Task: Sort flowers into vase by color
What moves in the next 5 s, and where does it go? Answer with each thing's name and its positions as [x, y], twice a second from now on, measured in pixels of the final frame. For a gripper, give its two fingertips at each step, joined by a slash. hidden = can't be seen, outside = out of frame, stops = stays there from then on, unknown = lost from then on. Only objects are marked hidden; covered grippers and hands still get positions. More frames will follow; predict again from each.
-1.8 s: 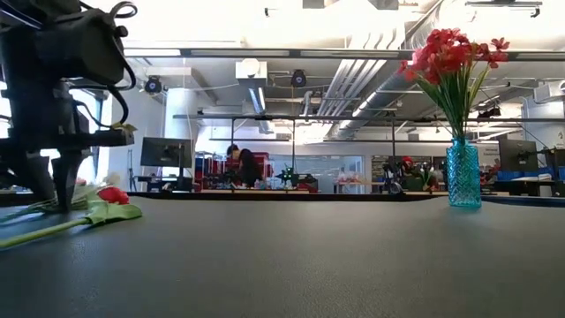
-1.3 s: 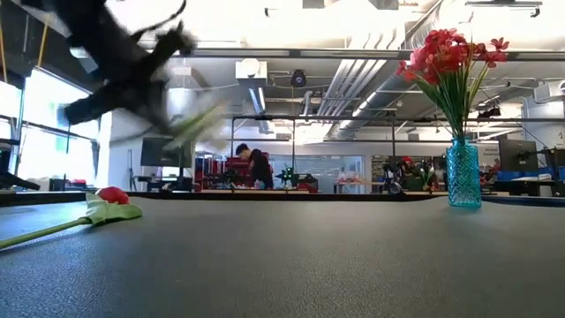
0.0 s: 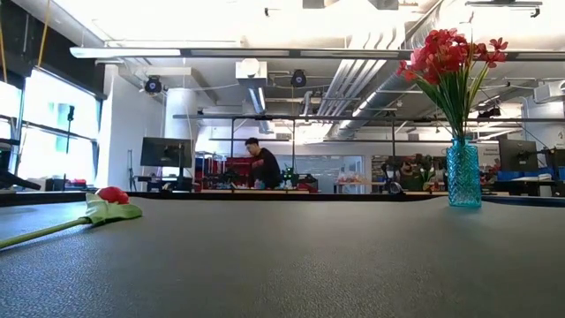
red tulip with green leaves: [92, 215] [92, 215] [92, 215] [92, 215] [92, 215] [92, 215] [92, 215] [92, 215] [92, 215] [92, 215] [102, 209]
left gripper: outside outside outside outside outside outside outside outside outside [98, 191]/[128, 181] [83, 221]/[105, 218]

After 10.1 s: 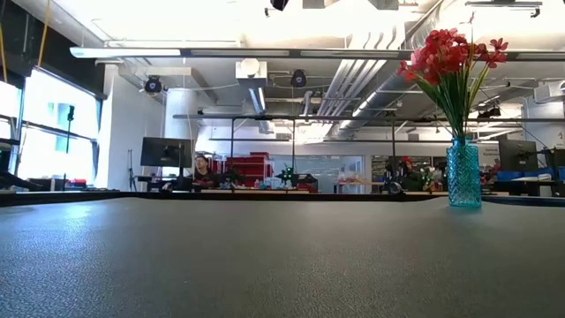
left gripper: outside outside outside outside outside outside outside [255, 19]/[253, 20] [231, 40]/[229, 42] [212, 69]/[210, 70] [191, 79]/[190, 80]
right gripper: outside outside outside outside outside outside outside [400, 2]/[402, 4] [422, 15]/[424, 16] [428, 44]/[429, 46] [437, 56]/[438, 58]

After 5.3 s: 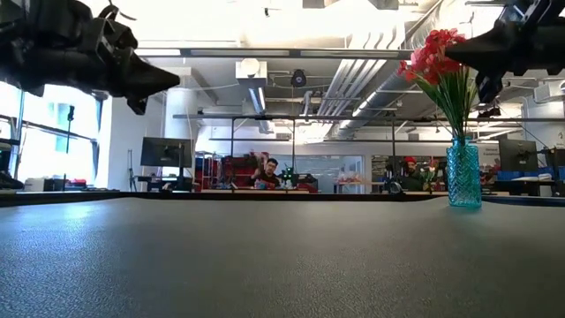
left gripper: [179, 79]/[178, 80] [155, 93]/[154, 94] stops
right gripper: [445, 51]/[446, 53] [446, 54]/[447, 56] [444, 56]/[445, 58] [443, 73]/[444, 75] stops

